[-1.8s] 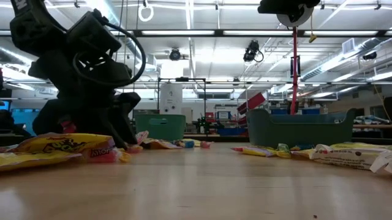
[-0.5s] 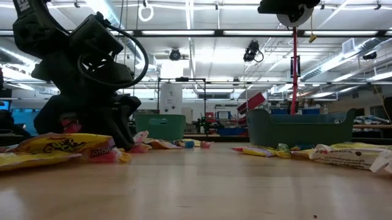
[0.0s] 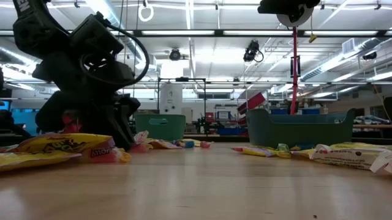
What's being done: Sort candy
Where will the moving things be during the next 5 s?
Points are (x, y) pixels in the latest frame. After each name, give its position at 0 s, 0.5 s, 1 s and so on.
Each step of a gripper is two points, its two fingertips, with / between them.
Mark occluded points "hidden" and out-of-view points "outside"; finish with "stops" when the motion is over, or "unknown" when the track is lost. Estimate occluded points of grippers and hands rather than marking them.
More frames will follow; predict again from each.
red wrapped hard candy: (138, 148) (149, 93) (152, 92) (155, 91) (156, 95) (156, 106) (155, 118) (155, 120) (155, 120) (155, 120) hidden
robot's left gripper: (132, 146)/(129, 147) (145, 93)/(143, 93) (149, 54)/(148, 54) (152, 69)/(152, 69) (148, 105)/(148, 105) (147, 119)/(147, 119) stops

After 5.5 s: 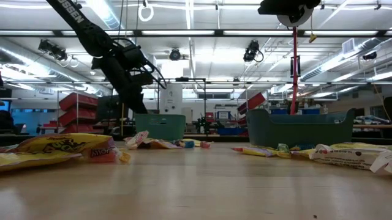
robot's left gripper: (147, 118)/(148, 118) (155, 102)/(156, 101) (155, 66)/(150, 59) (119, 41)/(109, 29) (71, 60)/(59, 45) (11, 93)/outside (20, 130)/(28, 118) (7, 158)/(15, 151) outside/(3, 159) outside (25, 93)/(24, 92)
robot's right gripper: (260, 8)/(259, 12) (258, 4)/(257, 8) (253, 3)/(253, 7) (250, 0)/(250, 4) (237, 4)/(237, 6) (218, 7)/(219, 9) (221, 12)/(221, 14) (222, 15)/(222, 17) stops

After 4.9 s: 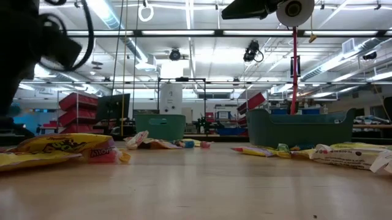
blue wrapped hard candy: (13, 111) (84, 55) (145, 54) (165, 65) (164, 104) (159, 120) hidden hidden hidden hidden hidden
robot's left gripper: (2, 111)/(2, 110) (82, 58)/(82, 57) (143, 59)/(143, 59) (162, 70)/(163, 70) (159, 107)/(160, 107) (155, 123)/(156, 124) (153, 123)/(155, 124) (153, 123)/(156, 124) (159, 78)/(161, 76) (147, 33)/(148, 27) (88, 58)/(82, 49)
robot's right gripper: (222, 16)/(223, 18) (222, 16)/(223, 18) (224, 20)/(224, 21) (231, 27)/(232, 28) (233, 30)/(233, 32) stops

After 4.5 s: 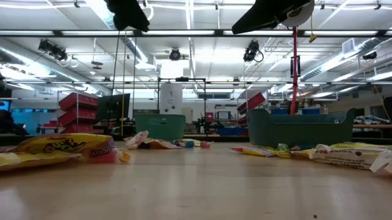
robot's left gripper: (146, 31)/(146, 26) (83, 61)/(76, 53) (29, 100)/(17, 92) (88, 97)/(81, 91) (104, 123)/(98, 122) (87, 138)/(81, 139) (83, 139)/(79, 142) (99, 132)/(95, 132) (104, 132)/(103, 130) (102, 133)/(102, 131) (101, 147)/(100, 146)
robot's right gripper: (233, 31)/(233, 33) (233, 31)/(233, 32) (232, 31)/(233, 33) (233, 40)/(234, 42) stops

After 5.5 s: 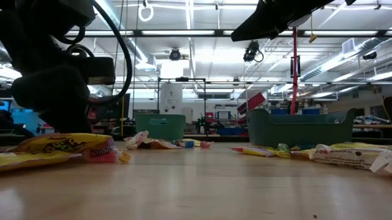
blue wrapped hard candy: hidden hidden hidden (130, 87) (142, 94) (153, 101) (160, 106) hidden hidden hidden hidden
robot's left gripper: (94, 151)/(94, 151) (96, 149)/(96, 149) (108, 106)/(108, 106) (130, 70)/(130, 70) (147, 64)/(147, 64) (153, 93)/(153, 93) (153, 113)/(153, 113) (152, 115)/(154, 114) (158, 92)/(159, 88) (133, 66)/(130, 61) (93, 71)/(85, 63)

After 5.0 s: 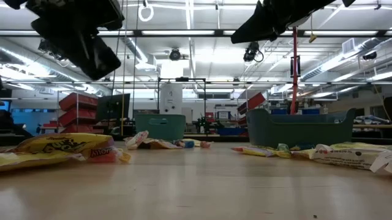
dark purple wrapped hard candy: hidden hidden hidden (116, 147) (118, 147) (123, 148) (135, 118) (141, 45) (149, 34) (157, 43) (165, 55)
robot's left gripper: (93, 71)/(85, 63) (91, 113)/(84, 107) (100, 144)/(94, 141) (110, 150)/(105, 149) (109, 150)/(107, 149) (109, 148)/(109, 148) (123, 115)/(123, 115) (132, 45)/(132, 45) (143, 37)/(143, 37) (151, 41)/(151, 41) (164, 71)/(164, 71)

